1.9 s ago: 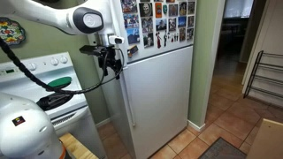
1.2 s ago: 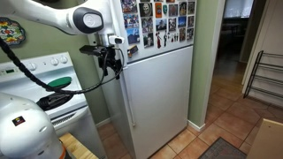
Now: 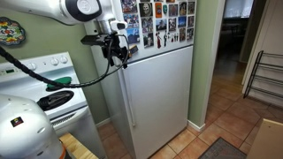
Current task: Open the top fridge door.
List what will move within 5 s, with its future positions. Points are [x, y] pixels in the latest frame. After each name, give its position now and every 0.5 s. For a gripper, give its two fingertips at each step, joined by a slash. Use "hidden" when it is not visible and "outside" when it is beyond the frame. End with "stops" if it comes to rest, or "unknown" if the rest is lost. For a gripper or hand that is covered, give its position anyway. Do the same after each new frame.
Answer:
gripper: [126, 68]/[114, 66] [127, 64]/[114, 62] [130, 57]/[115, 55] [127, 54]/[112, 52] [128, 51]/[113, 50] [127, 50]/[117, 50] [124, 51]/[120, 51] [123, 52]/[122, 52] stops

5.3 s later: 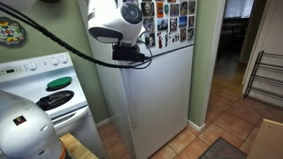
white freezer door with magnets: [158, 25] [160, 26] [161, 26] [162, 27] [162, 27] [164, 28] stops
gripper: [124, 52]/[124, 52] [137, 53]/[132, 53] [153, 55]/[138, 55] [157, 54]/[140, 55] [157, 54]/[140, 55] [158, 52]/[141, 54] [163, 53]/[146, 54] [162, 52]/[145, 54] [162, 52]/[143, 54] [166, 52]/[147, 54] [172, 41]/[150, 47]

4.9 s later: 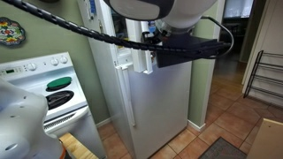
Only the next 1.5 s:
gripper: [172, 42]/[150, 47] [172, 39]/[149, 45] [160, 22]/[132, 29] [141, 7]/[108, 10]

